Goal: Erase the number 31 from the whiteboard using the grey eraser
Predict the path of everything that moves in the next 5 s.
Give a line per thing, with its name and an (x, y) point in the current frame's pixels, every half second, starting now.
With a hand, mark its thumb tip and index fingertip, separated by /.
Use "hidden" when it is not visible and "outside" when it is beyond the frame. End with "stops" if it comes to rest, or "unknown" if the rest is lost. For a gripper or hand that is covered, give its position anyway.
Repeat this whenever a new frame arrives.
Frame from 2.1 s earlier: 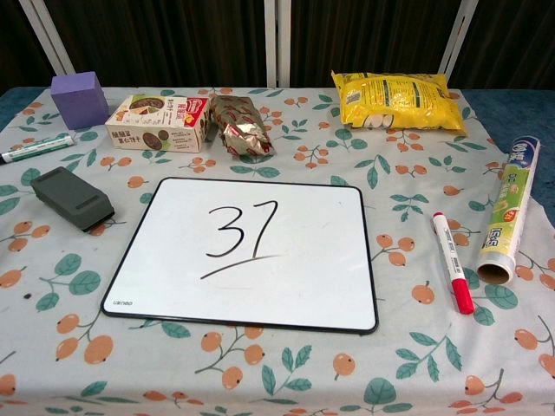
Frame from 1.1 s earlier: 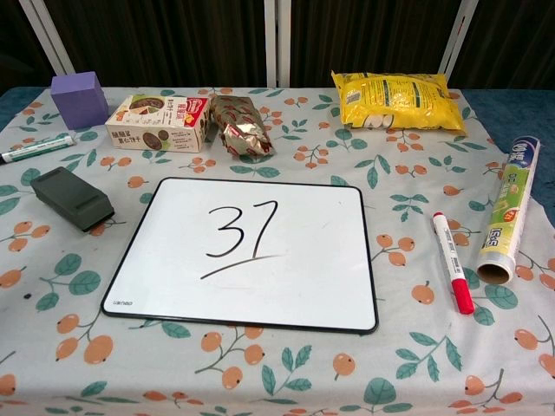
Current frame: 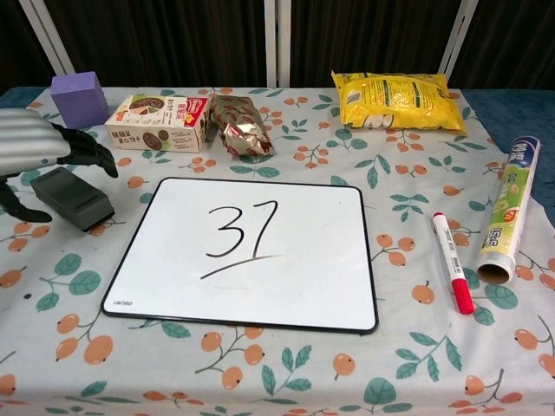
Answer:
grey eraser: (73, 199) (73, 199) (74, 199) (74, 197) (80, 184) (115, 187) (180, 236) (204, 258) (208, 252) (221, 242) (236, 231)
five-fingered robot hand: (50, 218)/(116, 176) (57, 212)/(105, 185) (62, 211)/(101, 188) (63, 210)/(95, 187) (71, 197)/(99, 173) (103, 202)/(137, 177) (164, 249)/(206, 224) (187, 270)/(227, 246) (193, 263)/(231, 242) (208, 253)/(245, 232) (225, 241)/(261, 221)

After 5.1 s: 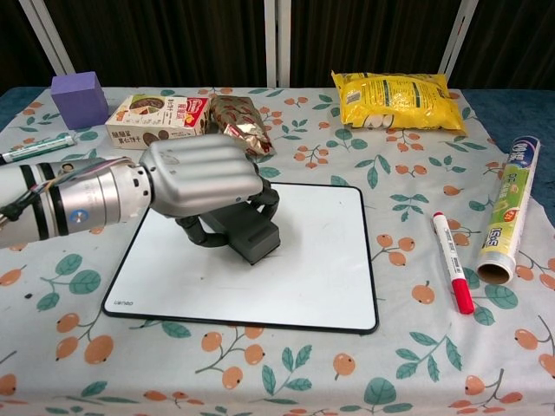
grey eraser: (239, 229) (258, 213) (280, 204) (275, 206) (248, 218) (223, 243) (274, 260) (300, 251) (291, 253) (250, 258) (210, 264)
five-fingered robot hand: (228, 239)/(264, 219) (247, 225)/(282, 203) (269, 216)/(303, 194) (265, 219)/(298, 197) (236, 230)/(271, 208) (207, 255)/(247, 234) (256, 270)/(300, 249) (284, 260)/(325, 240) (275, 263)/(315, 243) (231, 268)/(272, 248) (191, 274)/(234, 254)

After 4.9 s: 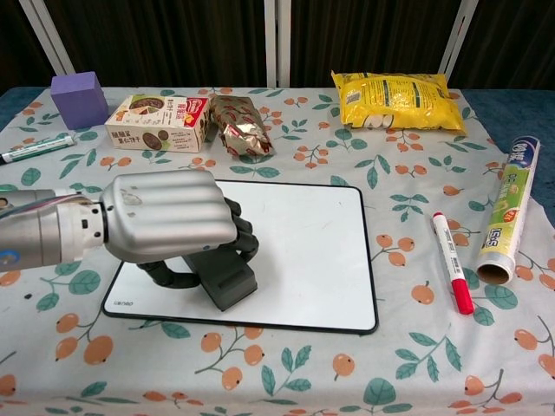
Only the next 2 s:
grey eraser: (219, 270) (175, 240) (72, 174) (59, 195) (63, 204)
five-fingered robot hand: (199, 280)/(242, 260) (158, 252)/(200, 231) (66, 192)/(95, 166) (53, 212)/(82, 186) (32, 218)/(100, 148)

